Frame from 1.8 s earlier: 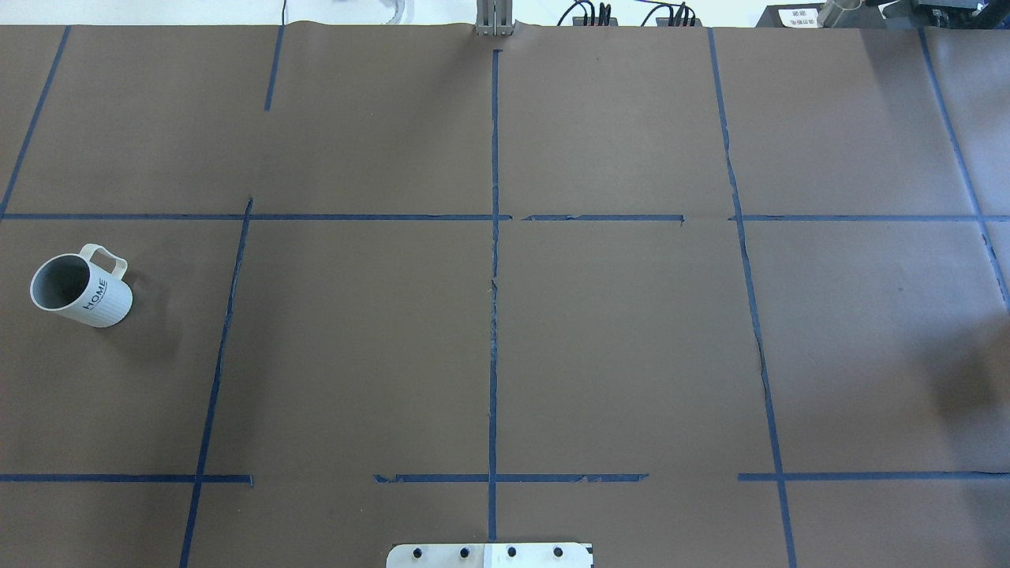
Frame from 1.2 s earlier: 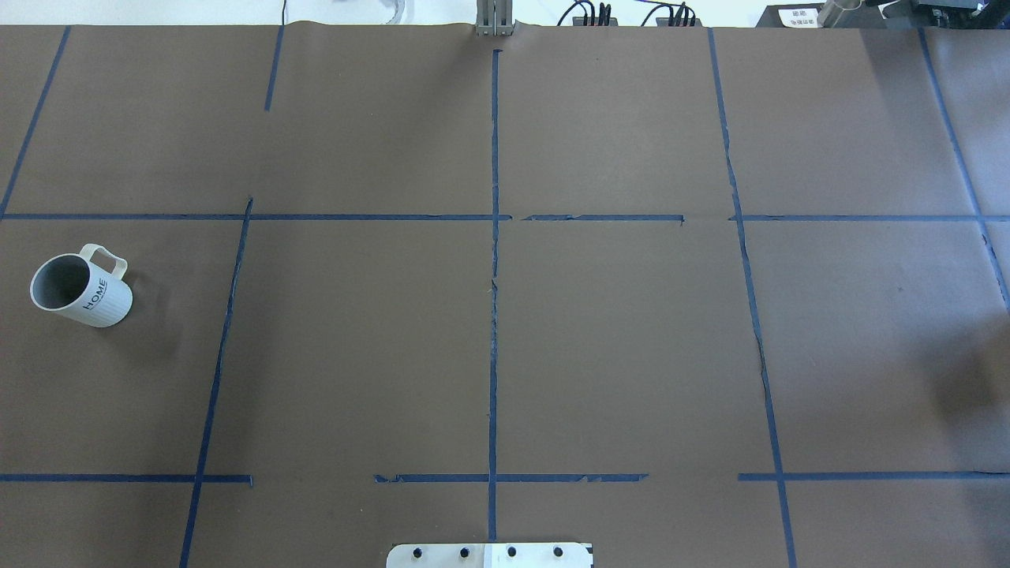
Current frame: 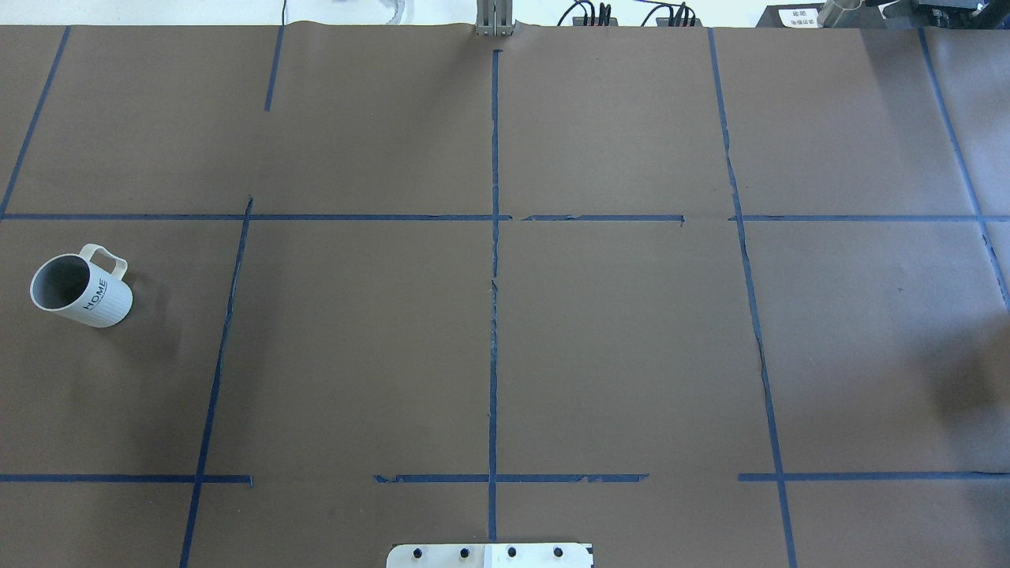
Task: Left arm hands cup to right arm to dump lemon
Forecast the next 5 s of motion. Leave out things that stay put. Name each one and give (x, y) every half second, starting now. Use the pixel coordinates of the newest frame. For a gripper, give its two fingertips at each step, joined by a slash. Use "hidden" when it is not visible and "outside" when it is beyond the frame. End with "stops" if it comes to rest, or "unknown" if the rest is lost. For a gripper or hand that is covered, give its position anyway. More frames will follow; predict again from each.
white mug: (84, 289) (84, 289) (84, 289) (89, 284) (120, 258) (203, 221) (323, 239) (383, 228) (434, 225) (461, 252) (489, 278)
yellow-green lemon: hidden hidden hidden hidden hidden hidden (327, 247) (386, 236) (436, 233) (462, 260) (489, 284)
robot's left gripper: outside outside/(33, 280) (9, 275)/(58, 286) (47, 283)/(64, 287) (83, 257)/(86, 257) (168, 222)/(171, 221) (297, 251)/(300, 250) (374, 235)/(377, 234) (403, 237)/(405, 235) (435, 268)/(437, 266) (458, 294)/(460, 292)
robot's right gripper: outside outside outside outside outside (918, 287)/(965, 274) (750, 262)/(801, 248) (615, 295)/(673, 272) (522, 332)/(585, 305) (490, 320)/(556, 292) (487, 321)/(554, 294)

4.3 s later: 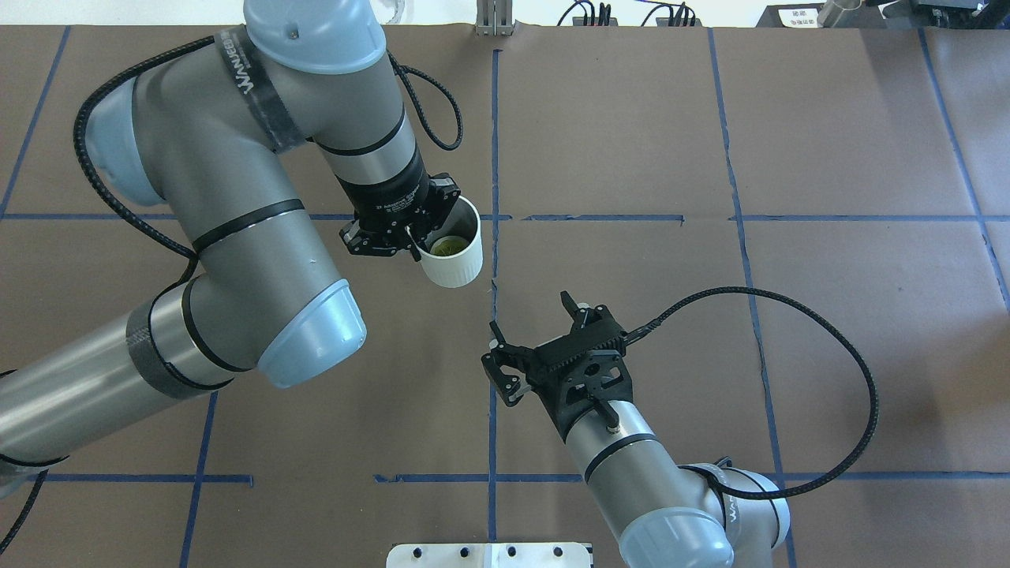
white mug: (448, 240) (481, 271) (498, 285) (511, 301) (517, 308) (522, 312) (520, 317) (518, 321) (577, 282) (691, 225) (856, 186)
yellow-green lemon: (450, 248) (481, 278) (498, 291) (509, 308) (517, 316) (523, 322) (524, 325) (524, 330) (576, 295) (615, 267) hidden
robot's left gripper: (419, 255)/(422, 253) (451, 287)/(454, 285) (466, 300)/(469, 298) (479, 316)/(481, 315) (485, 327)/(488, 326) (489, 332)/(492, 330) (480, 338)/(502, 325) (454, 344)/(524, 304) (408, 279)/(483, 230) (358, 263)/(431, 217) (345, 261)/(417, 217)
robot's right gripper: (495, 325)/(560, 297) (489, 318)/(556, 291) (484, 329)/(550, 301) (482, 333)/(548, 304) (482, 333)/(548, 304) (489, 329)/(552, 303) (491, 332)/(549, 307) (489, 339)/(548, 313) (514, 313)/(576, 291) (626, 239)/(686, 233) (807, 196)/(862, 199)

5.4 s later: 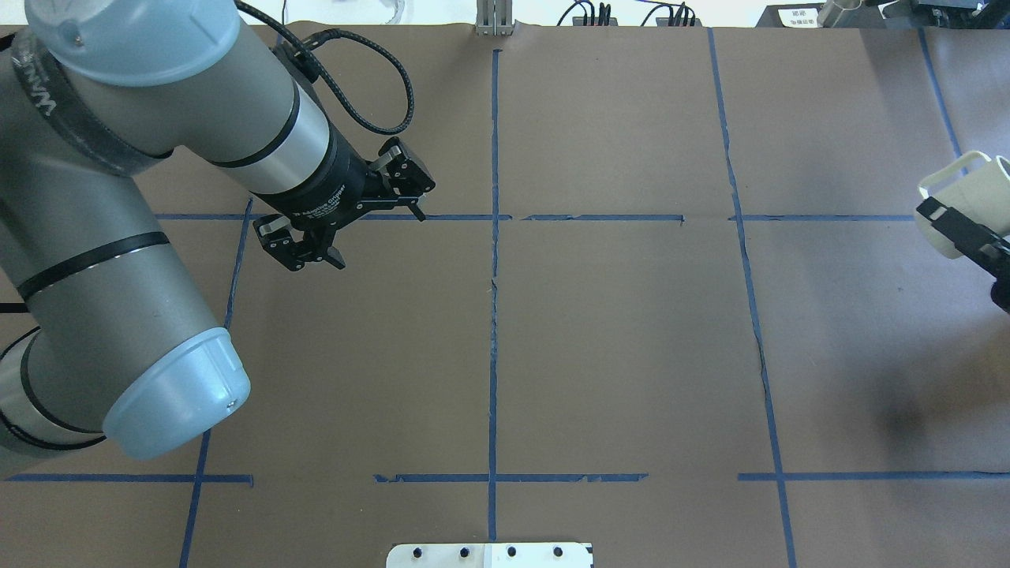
robot's left gripper: (344, 259)/(417, 216) (342, 256)/(414, 213) (342, 256)/(414, 213) (341, 256)/(414, 212) (340, 255)/(414, 211) (338, 255)/(412, 210) (332, 254)/(406, 209) (328, 255)/(402, 210) (320, 261)/(393, 217) (325, 263)/(398, 219) (332, 261)/(405, 216)
robot's right gripper: (928, 207)/(958, 230) outside outside outside outside outside outside outside outside (958, 123)/(937, 169) (771, 139)/(793, 173)

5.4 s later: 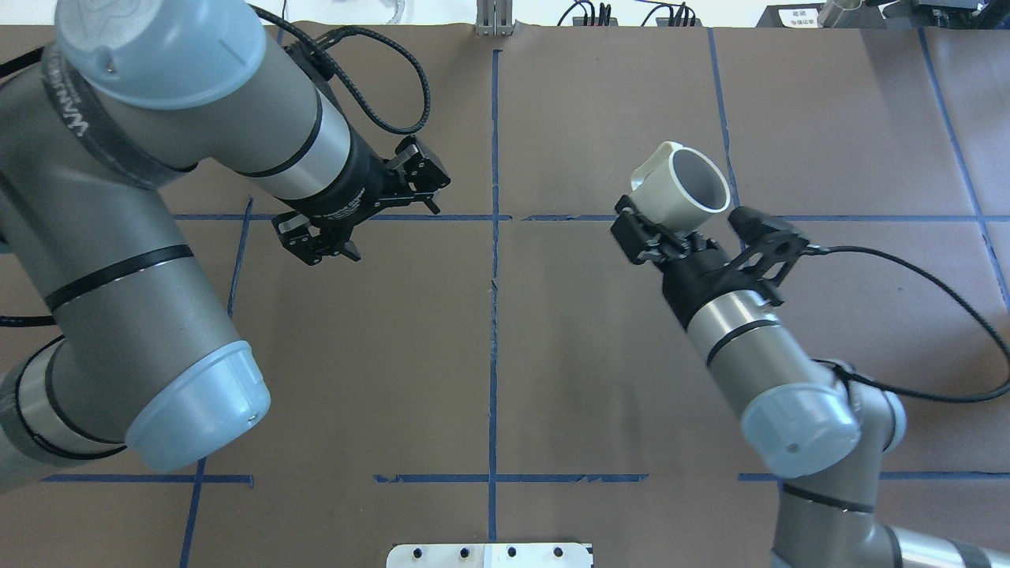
white mug: (679, 188) (590, 247) (543, 282) (530, 289) (523, 290) (522, 290) (521, 290) (521, 292) (522, 296) (524, 291) (437, 260)
robot's left gripper: (358, 251)/(430, 208) (410, 244)/(480, 201) (432, 247)/(501, 207) (452, 275)/(517, 242) (466, 312)/(526, 289) (473, 315)/(508, 302) (477, 313)/(507, 302) (483, 312)/(501, 305) (487, 310)/(491, 308) (489, 305)/(493, 304) (424, 269)/(427, 268)
robot's right gripper: (623, 203)/(670, 219) (531, 264)/(590, 266) (506, 291)/(565, 289) (499, 295)/(558, 290) (492, 293)/(552, 288) (492, 291)/(551, 286) (489, 293)/(549, 288) (487, 294)/(548, 289) (483, 306)/(550, 300) (493, 321)/(557, 314) (493, 306)/(557, 298)

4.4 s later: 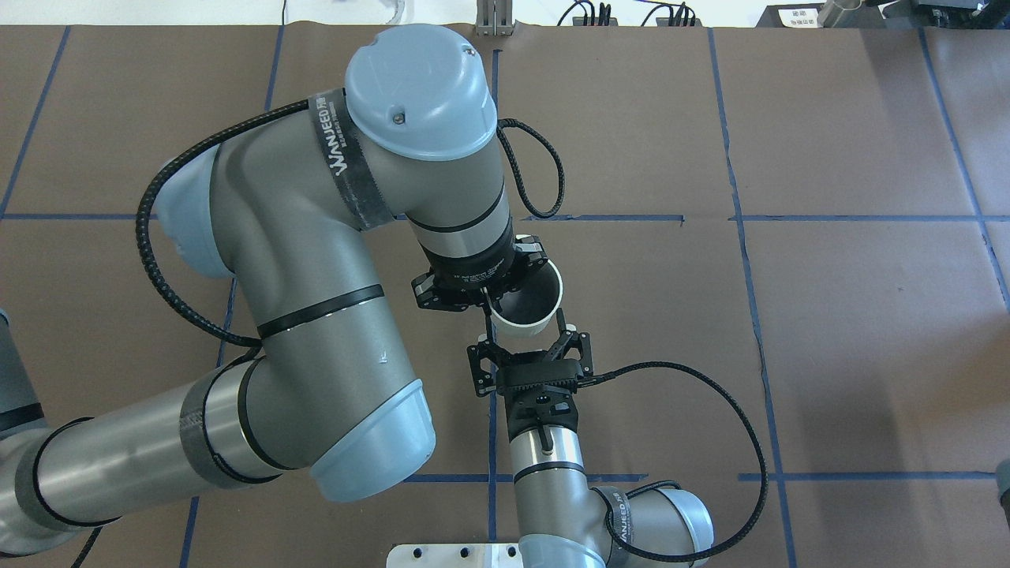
white mug: (526, 295) (454, 263) (311, 237) (184, 237) (99, 271) (77, 295) stops
robot's left gripper: (489, 307)/(493, 305) (442, 274)/(445, 273) (276, 236)/(280, 236) (131, 235)/(134, 235) (50, 270)/(53, 270) (31, 294)/(34, 294) (38, 293)/(41, 293) (16, 292)/(47, 290) outside outside outside
robot's right gripper: (492, 320)/(556, 313) (490, 311)/(554, 302) (558, 280)/(620, 272) (660, 265)/(723, 256) (747, 254)/(815, 246) (819, 235)/(886, 230) (827, 229)/(893, 225) (838, 220)/(905, 217) (886, 200)/(953, 202) outside outside

